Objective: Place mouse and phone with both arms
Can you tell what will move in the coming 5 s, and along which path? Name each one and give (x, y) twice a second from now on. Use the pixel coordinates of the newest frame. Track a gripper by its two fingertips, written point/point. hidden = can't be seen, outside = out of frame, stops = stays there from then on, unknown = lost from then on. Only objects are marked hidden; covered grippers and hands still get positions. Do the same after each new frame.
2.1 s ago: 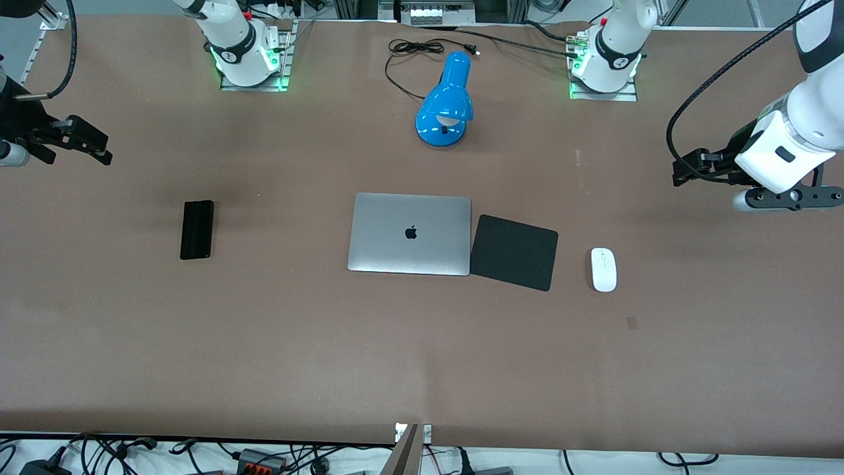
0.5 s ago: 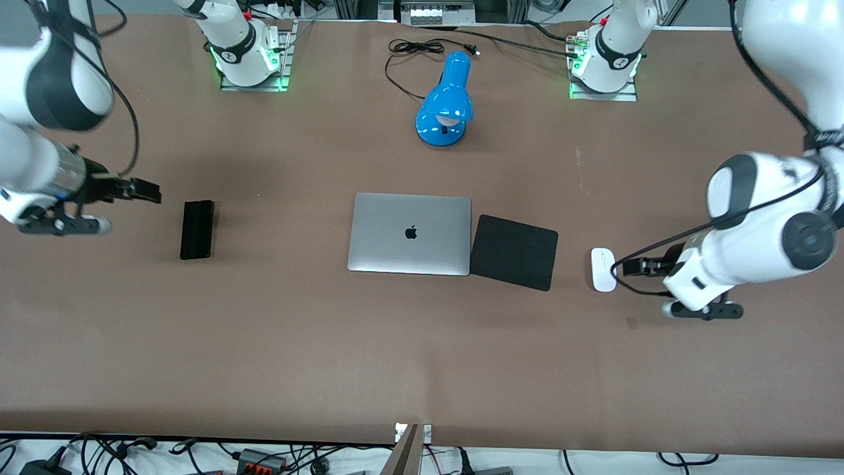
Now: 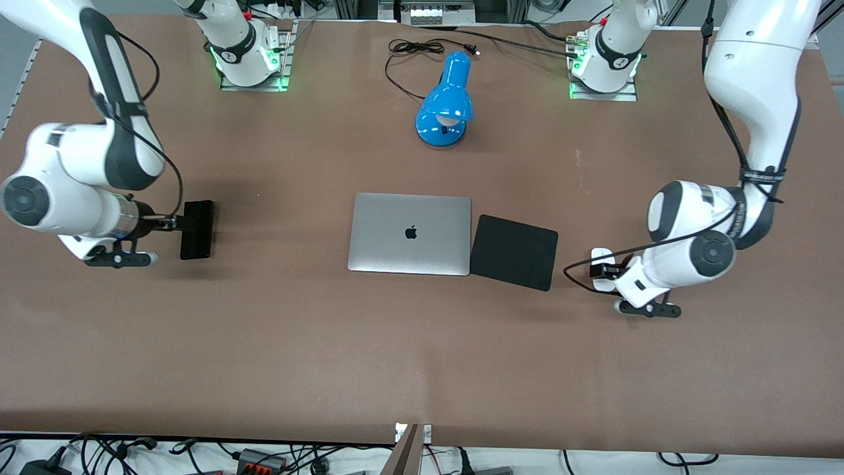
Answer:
black phone: (196, 230) (196, 230) (196, 230) (196, 230) (196, 230) (196, 230) (196, 230) (196, 230) (196, 230) (208, 230) (240, 230)
white computer mouse: (603, 269) (603, 269) (603, 269) (603, 269) (603, 269) (595, 266) (560, 253) (531, 247) (525, 250) stops
robot's left gripper: (594, 275)/(631, 278) (590, 269)/(625, 274) (583, 269)/(618, 274) (582, 270)/(616, 275) (587, 271)/(615, 275) (588, 271)/(610, 275) (545, 257)/(569, 262) (515, 251)/(538, 256) (510, 253)/(532, 257) (507, 255)/(541, 261) (575, 266)/(614, 266)
robot's right gripper: (152, 227)/(189, 227) (169, 226)/(203, 224) (175, 226)/(208, 223) (178, 225)/(210, 223) (177, 225)/(210, 223) (181, 226)/(212, 225) (181, 226)/(213, 226) (182, 229)/(213, 228) (184, 230)/(210, 229) (183, 228)/(209, 227) (197, 234)/(227, 232)

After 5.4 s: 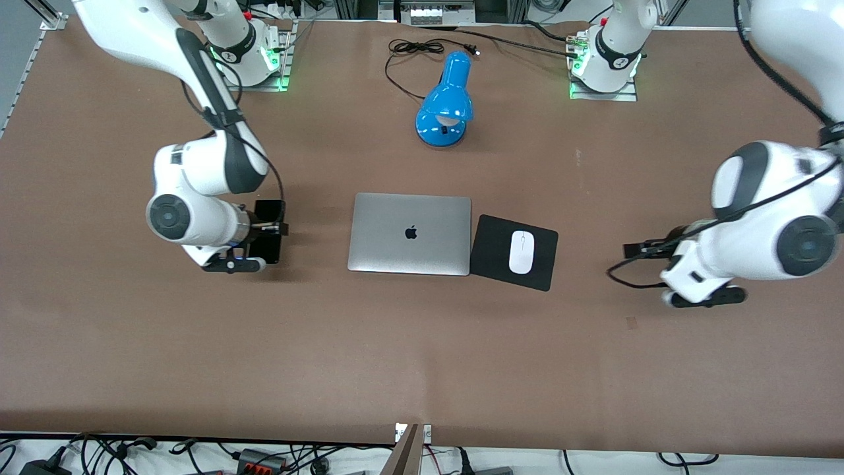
black phone: (266, 231) (305, 230) (314, 230) (322, 230) stops
robot's left gripper: (627, 250)/(670, 246) (668, 231)/(713, 224) (689, 185)/(742, 178) (659, 176)/(709, 171) (655, 172)/(705, 168) (655, 176)/(705, 173) (672, 184)/(722, 179) stops
robot's right gripper: (251, 230)/(280, 231) (291, 227)/(318, 231) (304, 226)/(330, 230) (311, 226)/(337, 230) (307, 231)/(339, 236) (265, 233)/(305, 237) (197, 233)/(244, 236) (134, 236)/(184, 241) (68, 229)/(122, 232) (39, 227)/(93, 229) (54, 194)/(106, 196)

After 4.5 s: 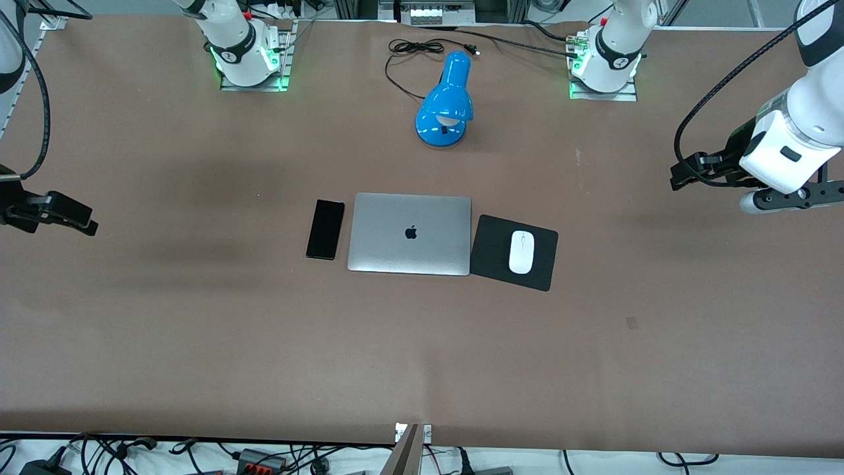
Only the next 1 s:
robot's right gripper: (39, 228)/(93, 230) (53, 197)/(105, 199) (51, 177)/(103, 179)

